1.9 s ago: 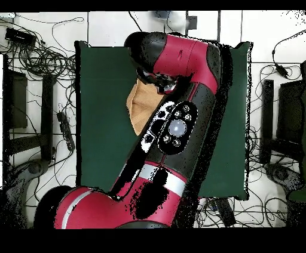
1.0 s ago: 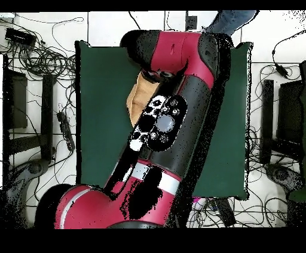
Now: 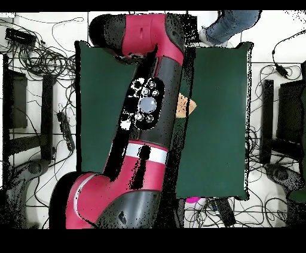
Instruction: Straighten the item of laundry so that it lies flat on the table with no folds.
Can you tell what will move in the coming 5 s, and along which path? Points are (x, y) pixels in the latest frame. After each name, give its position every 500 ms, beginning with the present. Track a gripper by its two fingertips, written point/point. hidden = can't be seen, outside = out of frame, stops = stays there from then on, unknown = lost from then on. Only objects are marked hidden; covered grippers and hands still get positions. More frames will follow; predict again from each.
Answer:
gripper: (157, 56)/(160, 66) (155, 51)/(159, 61) (181, 51)/(184, 61) (186, 61)/(188, 70) (176, 76)/(178, 86) (184, 74)/(186, 84) (186, 66)/(189, 76) (183, 78)/(186, 87) (187, 79)/(189, 89) (189, 86)/(191, 95) (187, 98)/(188, 107)

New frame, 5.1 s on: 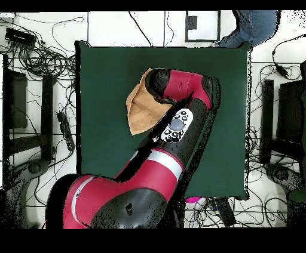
gripper: (186, 99)/(187, 108) (185, 97)/(186, 107) (185, 98)/(186, 107) (185, 104)/(186, 113) (186, 102)/(187, 111) (183, 94)/(185, 103) (184, 96)/(185, 105) (185, 98)/(187, 108) (188, 101)/(189, 110) (188, 106)/(188, 115) (187, 117)/(187, 117)

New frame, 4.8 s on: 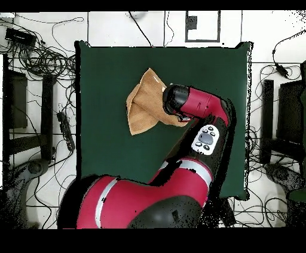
gripper: (188, 109)/(188, 118) (187, 120)/(187, 120) (190, 119)/(190, 119) (194, 113)/(194, 113) (198, 101)/(199, 109) (197, 90)/(199, 100) (190, 88)/(191, 98) (183, 95)/(184, 104) (180, 103)/(181, 112) (184, 105)/(185, 114) (186, 110)/(186, 113)

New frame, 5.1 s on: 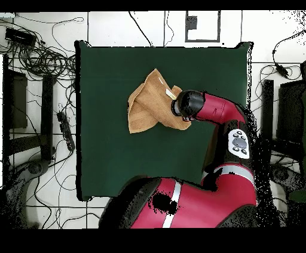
gripper: (187, 112)/(187, 112) (187, 114)/(187, 114) (186, 120)/(186, 120) (194, 120)/(194, 121) (207, 95)/(208, 105) (204, 90)/(206, 100) (198, 75)/(201, 85) (184, 56)/(188, 67) (170, 38)/(174, 49) (162, 32)/(170, 40) (155, 45)/(163, 51)

